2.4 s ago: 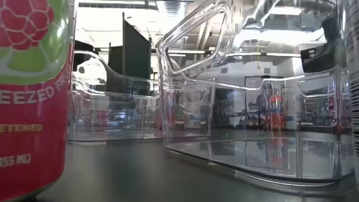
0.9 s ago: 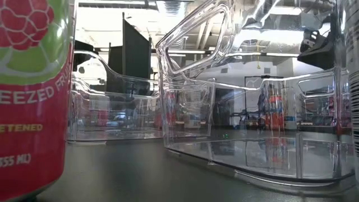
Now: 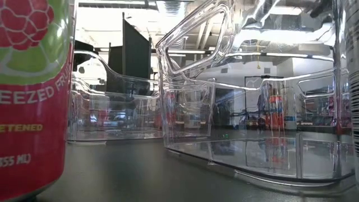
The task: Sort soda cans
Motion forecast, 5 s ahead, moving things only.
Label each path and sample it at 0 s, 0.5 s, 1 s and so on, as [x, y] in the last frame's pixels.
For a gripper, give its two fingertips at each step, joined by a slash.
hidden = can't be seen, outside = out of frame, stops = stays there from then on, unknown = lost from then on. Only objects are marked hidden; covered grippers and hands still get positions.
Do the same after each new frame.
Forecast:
right gripper: outside outside outside [231, 31]/[244, 30] [194, 52]/[202, 54] [188, 70]/[197, 71] [187, 81]/[201, 81] [185, 85]/[203, 85] [185, 87]/[203, 87] stops

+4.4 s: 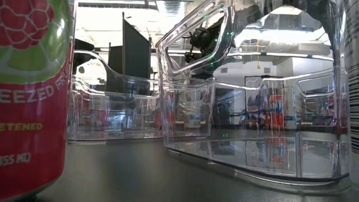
clear plastic bin with handles: [258, 98] [258, 98] [258, 98] [258, 98] [258, 98] [257, 98] [254, 98] [252, 98] stops
slim silver can with blue band: [193, 107] [193, 107] [193, 107] [193, 107] [192, 100] [187, 88] [175, 72] [163, 56] [162, 45] [166, 55] [169, 82]
slim silver can with blue band: [355, 93] [355, 93] [355, 93] [357, 93] hidden hidden hidden [347, 93] stops
right gripper: [185, 87]/[203, 87] [185, 89]/[203, 89] [185, 91]/[202, 91] [185, 93]/[201, 93] [184, 87]/[201, 87] [179, 74]/[196, 75] [168, 57]/[185, 59] [157, 40]/[174, 43] [155, 30]/[173, 32] [155, 38]/[176, 41] [160, 57]/[179, 58]

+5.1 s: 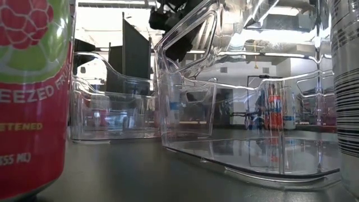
slim silver can with blue band: [170, 90] [172, 96] stops
right gripper: [163, 62]/[181, 63] [165, 67]/[182, 67] [165, 67]/[182, 67] [165, 66]/[183, 66] [163, 63]/[184, 63] [163, 51]/[184, 48] [169, 27]/[187, 25] outside outside outside outside

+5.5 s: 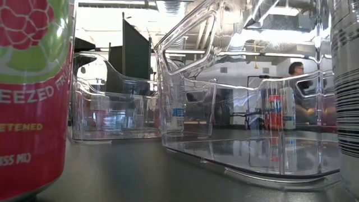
clear plastic bin with handles: [251, 98] [255, 98] [259, 99] [263, 99] [259, 99] [250, 97] stops
slim silver can with blue band: [347, 93] hidden hidden hidden hidden [291, 8] [230, 18] [199, 12] [191, 21] [193, 47] [197, 72]
right gripper: outside outside outside outside outside outside outside outside [183, 7]/[202, 8] [186, 33]/[202, 31] [189, 62]/[202, 56]

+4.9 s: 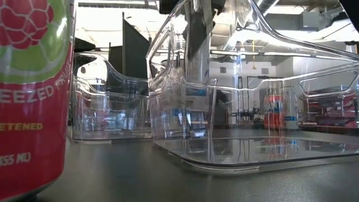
slim silver can with blue band: [196, 70] [198, 82] [199, 89] [197, 93] stops
left gripper: [95, 46]/[95, 57] [95, 46]/[95, 57] [95, 46]/[95, 57] [95, 46]/[95, 57] [95, 46]/[95, 57] [95, 46]/[95, 57] [95, 46]/[95, 57] [94, 45]/[94, 56] [86, 37]/[91, 48] [76, 27]/[88, 38] [79, 26]/[89, 39]
right gripper: [188, 59]/[202, 54] [190, 71]/[203, 64] [191, 75]/[205, 68] [191, 73]/[204, 67] [188, 62]/[201, 57] [191, 61]/[202, 53] [195, 41]/[206, 31] [201, 23]/[211, 15] outside outside outside

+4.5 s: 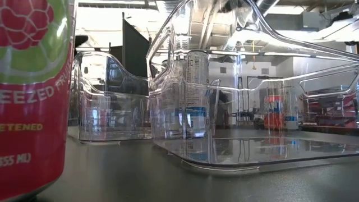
red soda can: hidden hidden hidden hidden hidden hidden hidden hidden hidden [282, 7] [264, 11]
left gripper: [76, 27]/[88, 38] [79, 26]/[89, 39] [80, 26]/[90, 40] [80, 25]/[90, 38] [81, 26]/[91, 39] [82, 26]/[92, 39] [83, 26]/[92, 39] [83, 26]/[92, 39] [83, 23]/[93, 36] [89, 21]/[95, 34] [88, 16]/[95, 30]

